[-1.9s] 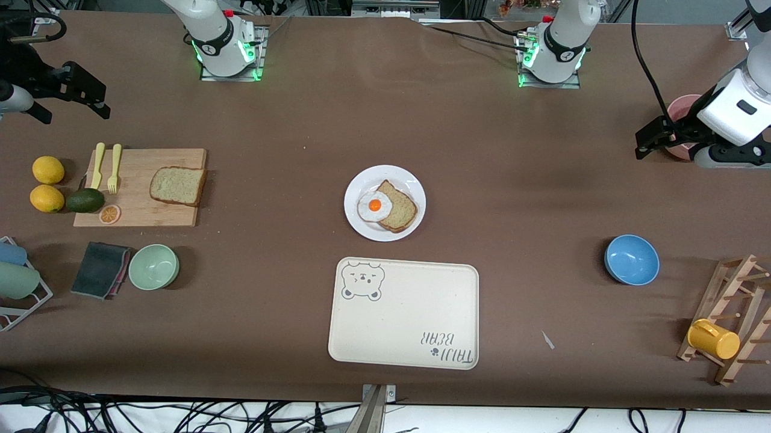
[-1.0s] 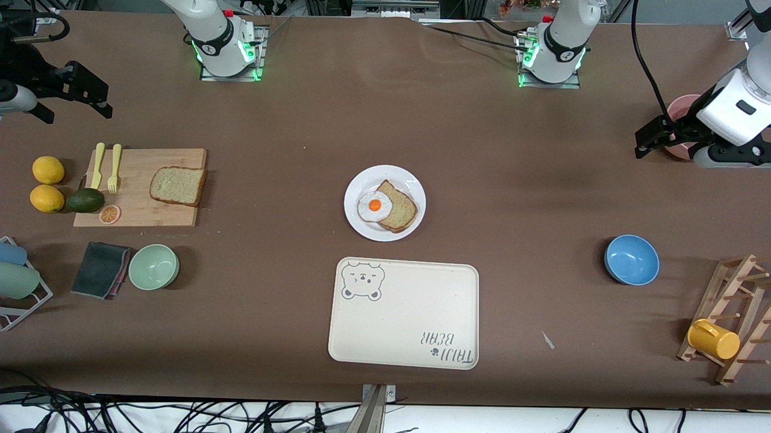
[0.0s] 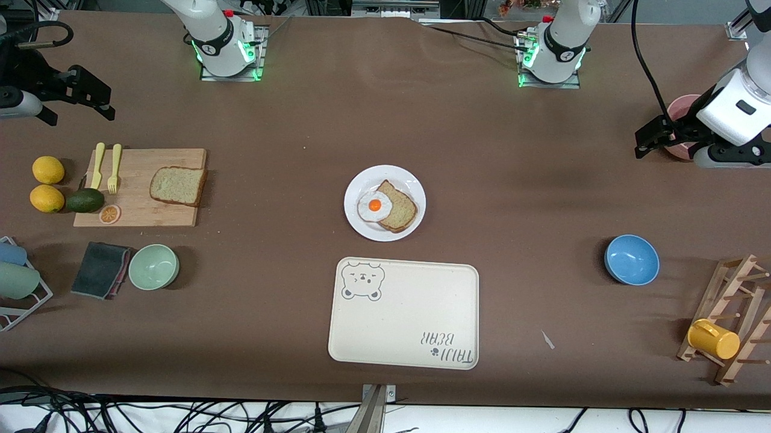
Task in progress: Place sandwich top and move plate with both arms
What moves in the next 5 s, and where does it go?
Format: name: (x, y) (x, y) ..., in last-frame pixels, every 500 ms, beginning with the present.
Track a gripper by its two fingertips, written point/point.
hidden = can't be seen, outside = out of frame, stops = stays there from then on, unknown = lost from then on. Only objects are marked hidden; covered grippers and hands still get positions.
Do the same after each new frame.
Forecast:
robot's right gripper: (59, 121)/(111, 117) (60, 120)/(112, 115) (87, 143)/(134, 138) (111, 182)/(155, 178) (137, 203)/(178, 201) (165, 202)/(201, 202) (175, 193)/(210, 193) (177, 191)/(207, 191) (183, 191)/(204, 192) (188, 189)/(202, 190) (192, 189)/(200, 190)

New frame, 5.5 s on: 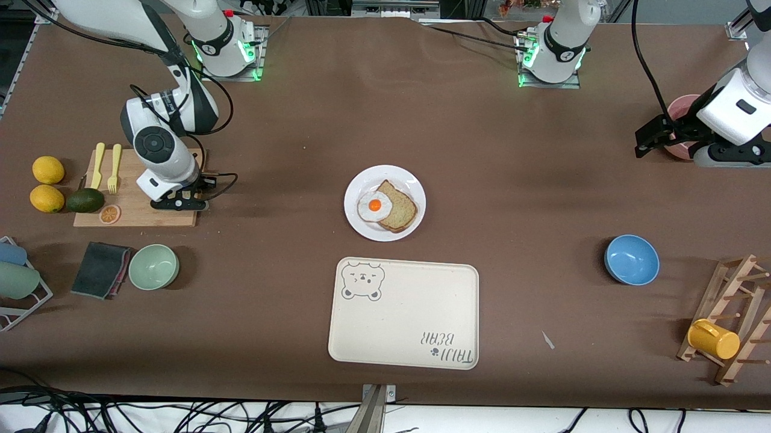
brown bread slice: hidden hidden hidden hidden hidden hidden (356, 193) (362, 194) (367, 193) (375, 198) (379, 198)
robot's right gripper: (196, 190)/(197, 190) (192, 193)/(193, 193) (193, 189)/(194, 189) (228, 189)/(229, 189) (289, 181)/(290, 180) (350, 175)/(351, 175) (366, 183)/(367, 183) (378, 183)/(379, 183) (382, 185)/(384, 185) (372, 185)/(396, 186) (340, 194)/(378, 197)

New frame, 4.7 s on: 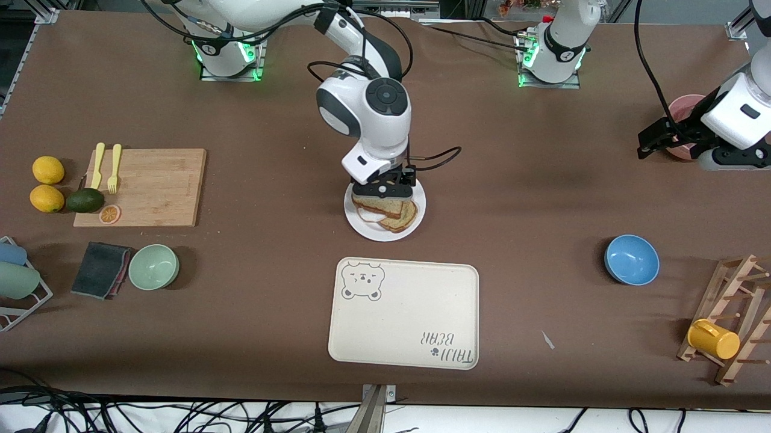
brown bread slice: (378, 200) (379, 196) (379, 196) (379, 196) (379, 196) (379, 196) (379, 196) (379, 196) (380, 199) (380, 207) (380, 215)
white round plate: (384, 203) (384, 203) (384, 203) (384, 203) (384, 203) (384, 203) (384, 203) (384, 203) (385, 206) (386, 214) (387, 222)
brown bread slice: (393, 206) (393, 206) (393, 206) (393, 206) (393, 206) (393, 206) (393, 206) (393, 206) (393, 208) (395, 217) (398, 226)
fried egg: (375, 206) (375, 206) (375, 206) (375, 206) (375, 206) (375, 206) (375, 206) (375, 206) (375, 209) (376, 218) (377, 228)
robot's left gripper: (641, 154)/(689, 154) (623, 156)/(667, 157) (561, 176)/(592, 178) (506, 209)/(526, 213) (455, 214)/(470, 222) (427, 202)/(438, 209) (423, 198)/(430, 203) (413, 197)/(419, 201) (412, 197)/(415, 198) (412, 197)/(413, 198) (417, 209)/(417, 209)
robot's right gripper: (366, 187)/(399, 189) (301, 198)/(341, 198) (184, 182)/(230, 180) (116, 157)/(162, 153) (99, 158)/(145, 154) (97, 157)/(143, 154) (96, 159)/(142, 156) stops

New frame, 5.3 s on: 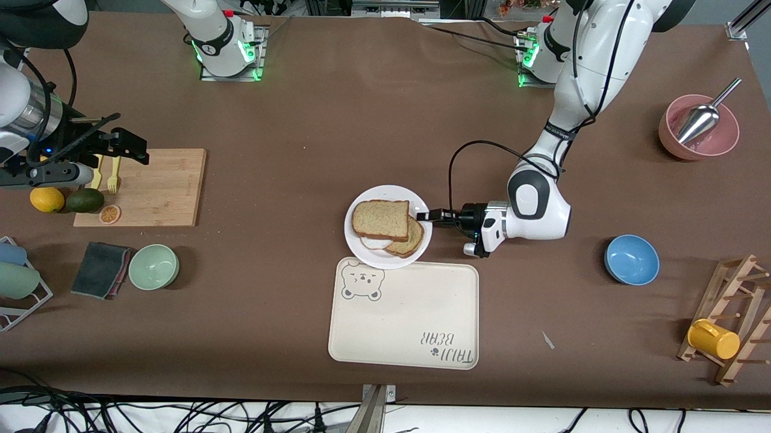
brown bread slice: (381, 220) (389, 258) (397, 295) (395, 309) stops
white round plate: (388, 226) (396, 265) (405, 303) (404, 316) stops
brown bread slice: (399, 231) (408, 268) (418, 305) (416, 317) stops
fried egg: (377, 233) (387, 273) (397, 313) (396, 326) stops
robot's left gripper: (417, 216)/(417, 217) (426, 244)/(426, 244) (436, 288)/(436, 288) (428, 297)/(429, 296) (423, 294)/(424, 294) (423, 299)/(432, 297) (434, 288)/(450, 290) (479, 273)/(501, 281) (514, 254)/(545, 263) (561, 228)/(604, 236) (612, 182)/(660, 185)

